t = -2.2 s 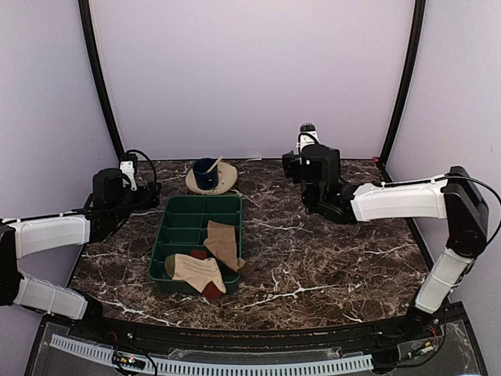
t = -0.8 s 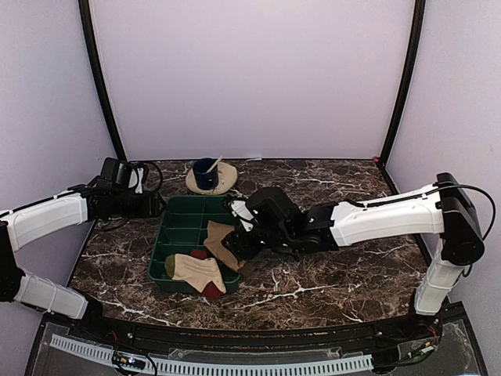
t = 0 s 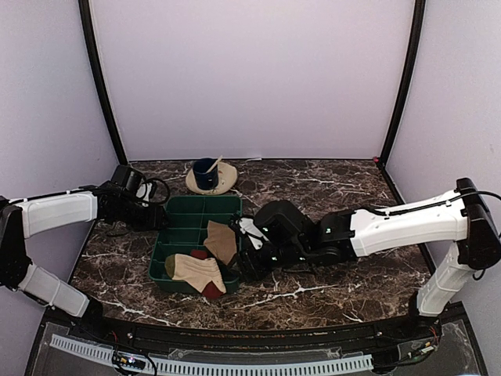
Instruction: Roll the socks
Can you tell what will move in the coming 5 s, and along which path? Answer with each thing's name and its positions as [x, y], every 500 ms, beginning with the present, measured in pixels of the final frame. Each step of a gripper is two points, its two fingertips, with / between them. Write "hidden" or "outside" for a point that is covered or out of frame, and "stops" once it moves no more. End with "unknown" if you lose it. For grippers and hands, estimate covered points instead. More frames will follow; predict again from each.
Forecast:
striped beige sock: [196, 272] [196, 272] [196, 272] [196, 272] [196, 271] [209, 253] [232, 222] [259, 221] [267, 246] [265, 258] [265, 258]
green divided tray: [198, 244] [198, 244] [198, 244] [198, 244] [198, 244] [196, 243] [192, 240] [180, 233] [171, 227] stops
plain brown sock: [225, 246] [225, 246] [225, 246] hidden hidden [222, 244] [217, 242] [204, 234] [194, 227] stops
robot's left gripper: [156, 225]/[170, 224] [158, 228]/[171, 226] [159, 229]/[172, 228] [160, 230]/[172, 229] [162, 229]/[170, 228] [161, 227]/[164, 227] [158, 225]/[161, 225] [143, 221]/[146, 221] [137, 212]/[141, 212] [121, 199]/[136, 196] [163, 183]/[178, 183]
robot's right gripper: [228, 268]/[246, 257] [209, 268]/[226, 253] [201, 271]/[217, 257] [204, 273]/[215, 262] [206, 267]/[208, 265] [205, 248]/[207, 246] [224, 203]/[227, 201] [261, 209]/[265, 207] [267, 224]/[271, 223] [264, 227]/[275, 225] [281, 232]/[297, 230]

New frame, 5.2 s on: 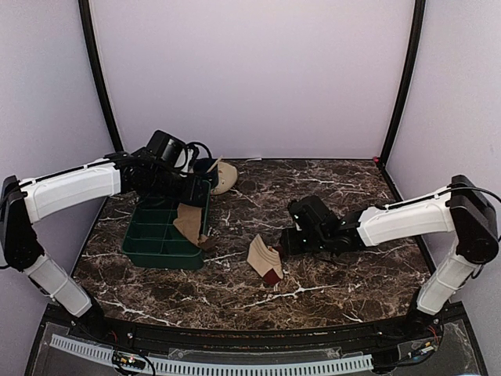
striped beige sock: [265, 258] [265, 258] [265, 258] [268, 252] [271, 225] [280, 187] [272, 189] [257, 234] [247, 257] [246, 261] [245, 264]
robot's left gripper: [190, 192]/[205, 194] [213, 195]/[227, 198] [215, 196]/[229, 200] [216, 197]/[230, 200] [215, 190]/[229, 194] [211, 187]/[225, 191] [207, 187]/[222, 190] [204, 198]/[218, 201] [204, 200]/[219, 203] [206, 199]/[220, 202] [204, 187]/[219, 190]
robot's right gripper: [281, 240]/[297, 238] [278, 247]/[293, 246] [275, 248]/[286, 249] [279, 247]/[279, 247] [290, 181]/[290, 181] [295, 148]/[295, 148] [281, 129]/[281, 129] [261, 252]/[261, 252] [240, 279]/[241, 278] [235, 283]/[237, 281] [245, 246]/[248, 243]

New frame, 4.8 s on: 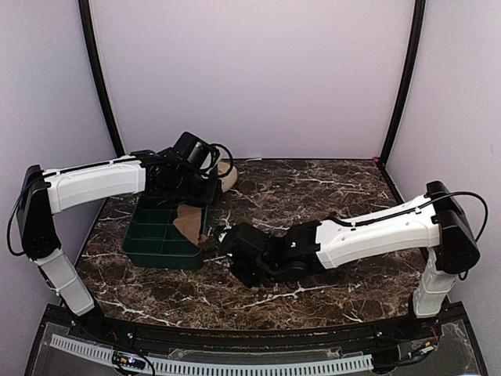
striped beige sock: [245, 263] [245, 264] [245, 264] [245, 264] [245, 264] [245, 264] [244, 265] [242, 264] [242, 256] [247, 248] [247, 247]
robot's left gripper: [206, 192]/[221, 195] [199, 182]/[214, 184] [194, 181]/[209, 182] [188, 182]/[203, 182] [187, 183]/[202, 183] [184, 181]/[199, 181] [182, 185]/[196, 185] [179, 182]/[194, 182] [183, 176]/[197, 176] [188, 177]/[203, 177] [192, 178]/[205, 178]
robot's right gripper: [239, 258]/[241, 255] [246, 237]/[255, 226] [240, 296]/[249, 273] [239, 315]/[246, 293] [240, 317]/[245, 297] [240, 314]/[243, 300] [240, 310]/[241, 307] [231, 294]/[232, 292] [241, 244]/[242, 242] [252, 231]/[253, 230] [255, 232]/[256, 231]

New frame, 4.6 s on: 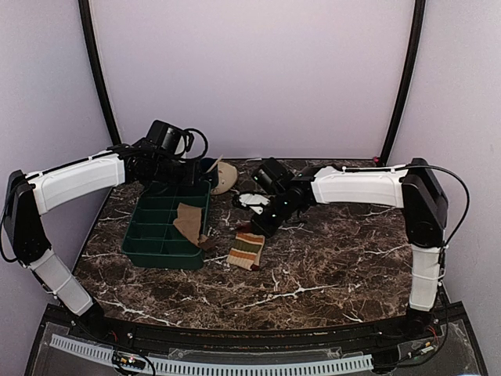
robot's left gripper: [190, 177]/[204, 177] [192, 178]/[206, 178] [194, 182]/[207, 182] [210, 191]/[221, 194] [239, 202]/[243, 204] [250, 219]/[250, 219] [253, 230]/[253, 230] [254, 235]/[254, 235] stops
robot's right gripper: [254, 231]/[255, 230] [255, 232]/[256, 231] [256, 228]/[265, 220] [258, 222]/[268, 213] [259, 262]/[268, 252] [255, 268]/[266, 255] [251, 271]/[261, 258] [250, 276]/[259, 263] [246, 274]/[254, 262] [246, 276]/[252, 266] [245, 276]/[250, 268]

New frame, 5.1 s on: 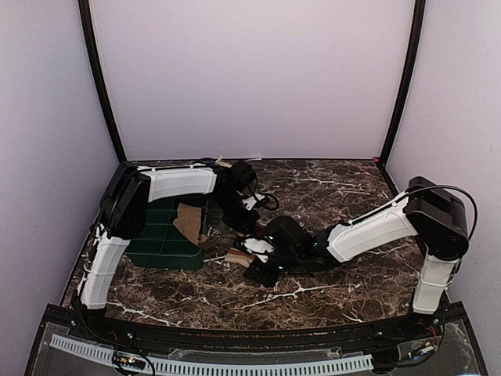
robot's right gripper: [245, 276]/[250, 269] [244, 277]/[250, 268] [242, 277]/[244, 274] [241, 284]/[245, 279] [246, 271]/[246, 271] [236, 263]/[236, 263] [232, 258]/[232, 258] [229, 268]/[232, 265] [232, 273]/[235, 271] [228, 281]/[236, 272] [244, 277]/[252, 265]

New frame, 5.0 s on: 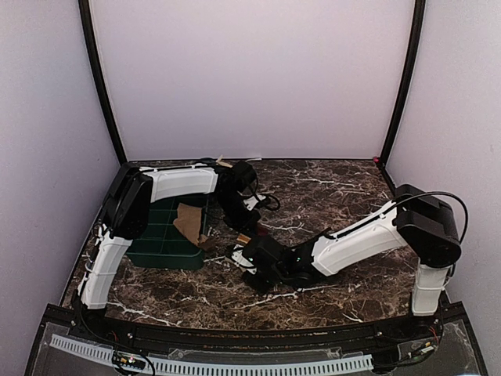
striped beige sock: [247, 249] [247, 249] [247, 250] [250, 251] [250, 255] [253, 255] [255, 254] [257, 254] [259, 254] stops
robot's left gripper: [255, 239]/[255, 239] [256, 239]/[256, 239] [254, 239]/[259, 240] [253, 237]/[259, 240] [249, 227]/[257, 229] [240, 226]/[246, 228] [244, 234]/[246, 235] [252, 248]/[253, 250] [251, 257]/[254, 261] [251, 267]/[254, 272] [248, 263]/[251, 269]
robot's right gripper: [244, 277]/[252, 264] [243, 272]/[247, 264] [245, 269]/[246, 269] [250, 273]/[250, 273] [253, 280]/[253, 280] [260, 275]/[260, 275] [259, 268]/[259, 268] [262, 267]/[262, 267] stops

